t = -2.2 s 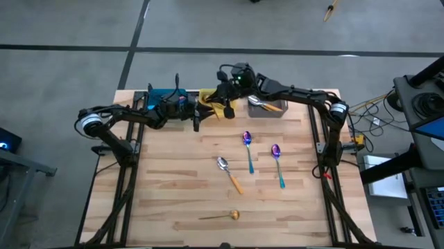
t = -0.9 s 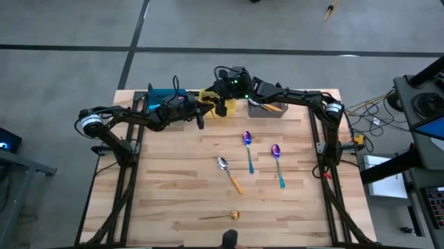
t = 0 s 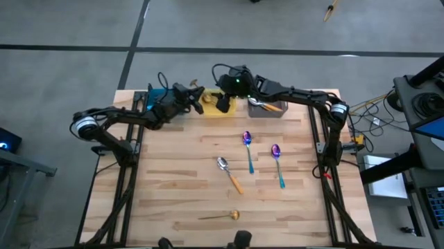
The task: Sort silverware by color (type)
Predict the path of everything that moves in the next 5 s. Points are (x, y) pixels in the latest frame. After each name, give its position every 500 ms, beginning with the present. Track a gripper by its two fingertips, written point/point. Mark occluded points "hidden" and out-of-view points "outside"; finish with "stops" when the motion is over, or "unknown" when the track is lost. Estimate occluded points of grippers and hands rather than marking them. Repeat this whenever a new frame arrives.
gold spoon: (202, 91) (198, 84) (198, 84) (199, 83) (201, 84) (208, 93) (214, 102) stops
robot's left gripper: (204, 88)/(204, 88) (202, 82)/(202, 82) (203, 83)/(203, 83) (204, 84)/(204, 85) (204, 91)/(208, 95) (189, 87)/(196, 91) (179, 80)/(186, 84) (180, 81)/(188, 86) (180, 81)/(188, 86) (180, 82)/(188, 86) (180, 85)/(188, 89)
robot's right gripper: (212, 93)/(215, 85) (207, 96)/(211, 88) (207, 92)/(209, 87) (208, 91)/(208, 91) (214, 86)/(214, 86) (225, 86)/(225, 86) (226, 103)/(226, 103) (227, 104)/(227, 104) (225, 107)/(225, 106) (223, 107)/(225, 105) (221, 101)/(224, 98)

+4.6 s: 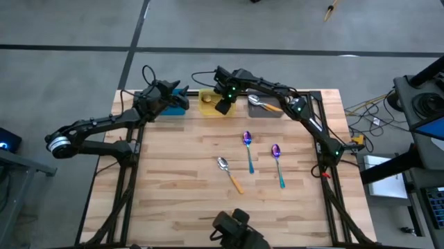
silver spoon with wooden handle: (230, 174) (230, 174) (230, 174) (230, 174) (230, 174) (229, 175) (229, 175) (224, 174) (219, 170) (216, 166) (214, 163)
robot's left gripper: (180, 82)/(188, 86) (181, 87)/(188, 91) (196, 105)/(201, 111) (208, 140)/(209, 149) (207, 155)/(206, 165) (203, 149)/(201, 160) (202, 144)/(201, 155) (201, 140)/(200, 152) (197, 134)/(197, 147) (189, 117)/(192, 131) (187, 94)/(191, 106)
robot's right gripper: (223, 108)/(225, 105) (221, 100)/(224, 96) (224, 118)/(225, 114) (222, 154)/(224, 150) (224, 171)/(227, 168) (227, 177)/(230, 174) (228, 176)/(230, 174) (226, 174)/(226, 173) (214, 163)/(215, 162) (213, 156)/(213, 156) (213, 149)/(213, 149)

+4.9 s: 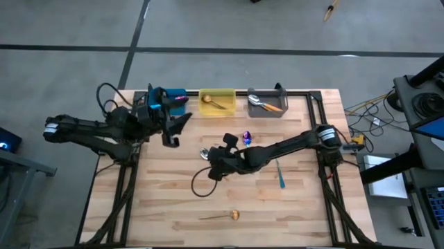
robot's left gripper: (187, 99)/(189, 111) (195, 89)/(201, 99) (200, 98)/(208, 106) (200, 115)/(206, 123) (203, 140)/(205, 144) (203, 147)/(203, 148) stops
robot's right gripper: (211, 151)/(211, 151) (221, 141)/(221, 141) (228, 129)/(229, 129) (229, 121)/(229, 120) (227, 133)/(227, 133) (222, 158)/(223, 154) (220, 160)/(222, 153) (216, 152)/(218, 146) (212, 162)/(215, 156) (211, 164)/(213, 159) (215, 158)/(215, 157)

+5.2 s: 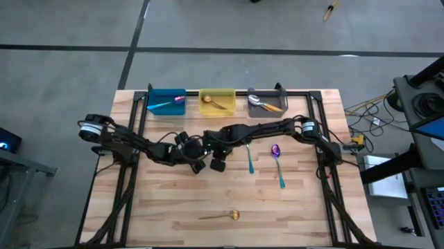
silver spoon with wooden handle: (210, 155) (228, 139) (248, 109) (263, 97) (266, 101) stops
robot's left gripper: (204, 147)/(204, 147) (203, 134)/(203, 134) (197, 119)/(197, 119) (194, 111)/(194, 111) stops
robot's right gripper: (215, 156)/(216, 155) (228, 140)/(228, 139) (247, 104)/(247, 102) (266, 98)/(266, 97) (264, 100)/(264, 99) (263, 101)/(264, 99) (263, 101)/(264, 99) (263, 97)/(264, 95) (257, 98)/(259, 96) (247, 123)/(248, 121) (248, 134)/(249, 132)

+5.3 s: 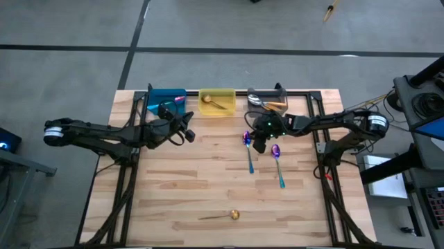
iridescent purple spoon: (248, 150) (248, 150) (248, 150) (248, 149) (248, 146) (247, 143) (237, 137) (232, 131) (229, 128) (227, 127) (226, 127)
robot's left gripper: (193, 112)/(193, 112) (193, 112)/(193, 112) (193, 112)/(193, 112) (193, 112)/(193, 112) (193, 112)/(193, 112) (196, 115)/(196, 115) (208, 127)/(208, 127) (214, 138)/(214, 138) (211, 133)/(212, 136) (210, 128)/(215, 135) (219, 126)/(224, 132)
robot's right gripper: (249, 137)/(250, 135) (246, 138)/(247, 136) (248, 136)/(250, 128) (245, 139)/(248, 131) (239, 139)/(241, 133) (237, 134)/(237, 134) (230, 128)/(230, 128) (231, 121)/(231, 121) (228, 123)/(228, 123) (229, 113)/(229, 113) (225, 117)/(225, 117)

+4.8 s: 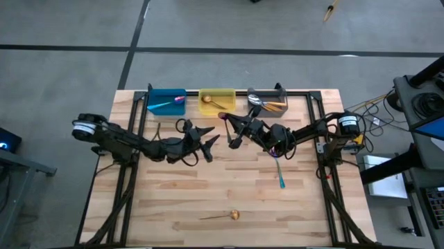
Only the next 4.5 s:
iridescent purple spoon: (225, 126) (227, 128) (226, 128) (227, 133) (227, 134) (225, 136) (223, 136) (221, 135) (217, 133) (209, 134)
robot's left gripper: (214, 128)/(219, 134) (226, 128)/(231, 135) (229, 131)/(230, 133) (232, 136)/(233, 138) (233, 141)/(234, 148) (231, 137)/(233, 145) (232, 136)/(234, 139) (230, 134)/(230, 134) (222, 132)/(222, 132) (216, 131)/(216, 132)
robot's right gripper: (227, 114)/(227, 114) (225, 118)/(225, 118) (224, 119)/(224, 119) (224, 123)/(224, 122) (224, 125)/(224, 125) (224, 125)/(224, 125) (223, 127)/(223, 127) (223, 127)/(223, 126) (221, 128)/(222, 126) (219, 129)/(221, 121)

